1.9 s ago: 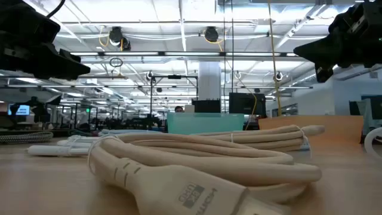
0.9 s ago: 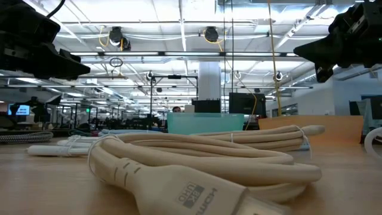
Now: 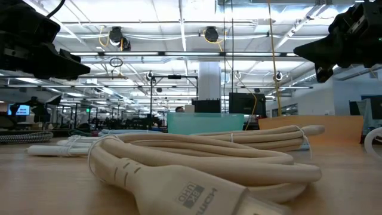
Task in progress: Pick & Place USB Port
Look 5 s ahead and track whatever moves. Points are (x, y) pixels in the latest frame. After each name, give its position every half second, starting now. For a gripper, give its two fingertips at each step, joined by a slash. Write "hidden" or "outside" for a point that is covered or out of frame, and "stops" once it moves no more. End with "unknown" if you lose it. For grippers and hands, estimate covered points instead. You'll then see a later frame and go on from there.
robot's left gripper: (89, 72)/(87, 72) (89, 72)/(87, 72) (93, 73)/(91, 72) (102, 29)/(102, 27) (89, 3)/outside outside (100, 58)/(102, 58) (95, 70)/(96, 69) (99, 88)/(105, 87) (81, 106)/(92, 108) (93, 112)/(100, 113)
robot's right gripper: (296, 56)/(296, 56) (298, 24)/(298, 24) (295, 30)/(295, 30) (295, 40)/(295, 40) (296, 43)/(296, 43) (295, 45)/(295, 45) (295, 45)/(295, 45) (295, 45)/(295, 45) (295, 45)/(295, 45) (295, 43)/(295, 43) (294, 36)/(294, 36)

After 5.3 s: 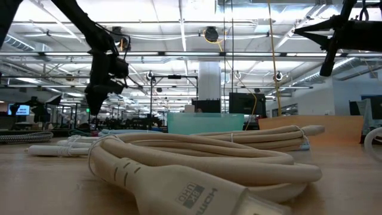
green coiled USB cable: (84, 133) (84, 133) (84, 133) (85, 133) (104, 118) (152, 72) (201, 25) (226, 10) (230, 6) (231, 2) (232, 1)
robot's left gripper: (91, 114)/(94, 115) (90, 126)/(90, 129) (89, 127)/(91, 130) (83, 134)/(85, 137) (102, 127)/(102, 127) (151, 73)/(151, 73) (211, 6)/(211, 5) outside outside outside outside
robot's right gripper: (294, 36)/(294, 36) (294, 36)/(294, 36) (294, 37)/(294, 37) (294, 37)/(294, 37) (294, 36)/(294, 36) (295, 33)/(294, 37) (287, 19)/(284, 40) outside/(251, 21) outside/(233, 3) outside/(227, 6) outside

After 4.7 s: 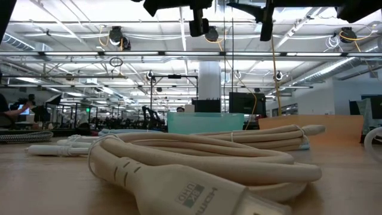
green coiled USB cable: (232, 0) (233, 2) (242, 0) (249, 2) (275, 45) (283, 68) (291, 92) hidden hidden hidden hidden
robot's right gripper: outside/(227, 4) outside outside outside (272, 43)/(272, 43) (284, 79)/(284, 79) (286, 95)/(287, 95) (285, 103)/(286, 103) (285, 112)/(286, 112) (286, 118)/(287, 118) (276, 112)/(284, 113)

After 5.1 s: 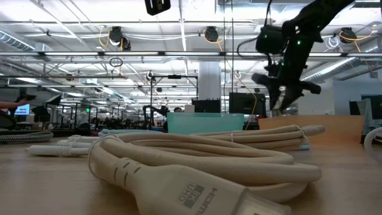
robot's right gripper: (269, 106)/(277, 108) (252, 93)/(259, 97) (265, 112)/(271, 113) (262, 118)/(266, 117) (269, 132)/(272, 130) (274, 140)/(277, 138) (278, 137)/(278, 137) (254, 103)/(254, 103) (268, 122)/(273, 120) (285, 139)/(290, 137) (307, 149)/(309, 147)

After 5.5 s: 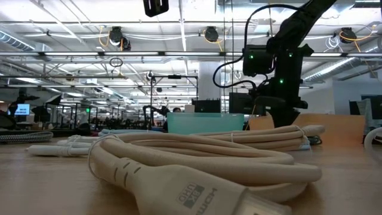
green coiled USB cable: (305, 140) (309, 140) (310, 140) (310, 140) (310, 140) (310, 140) (309, 140) (309, 140) (308, 140) (318, 140) (266, 72)
robot's left gripper: outside outside outside outside outside outside outside outside outside outside (170, 10)/(170, 3)
robot's right gripper: (310, 147)/(310, 147) (280, 120)/(280, 120) (291, 115)/(291, 115) (314, 108)/(315, 108) (320, 119)/(327, 115) (322, 134)/(329, 131) (321, 133)/(329, 129) (306, 134)/(315, 130) (317, 146)/(326, 142) (326, 138)/(328, 138) (276, 77)/(277, 78)

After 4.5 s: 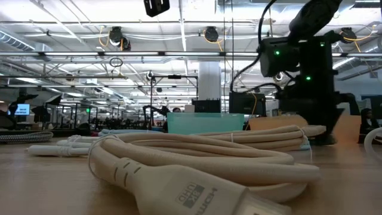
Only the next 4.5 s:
green coiled USB cable: (318, 140) (266, 72) hidden hidden hidden hidden hidden hidden hidden hidden
robot's left gripper: outside (170, 10)/(170, 3) (171, 21)/(172, 17) outside outside outside outside outside outside outside
robot's right gripper: (326, 138)/(328, 138) (276, 77)/(277, 78) outside outside outside outside outside outside outside outside

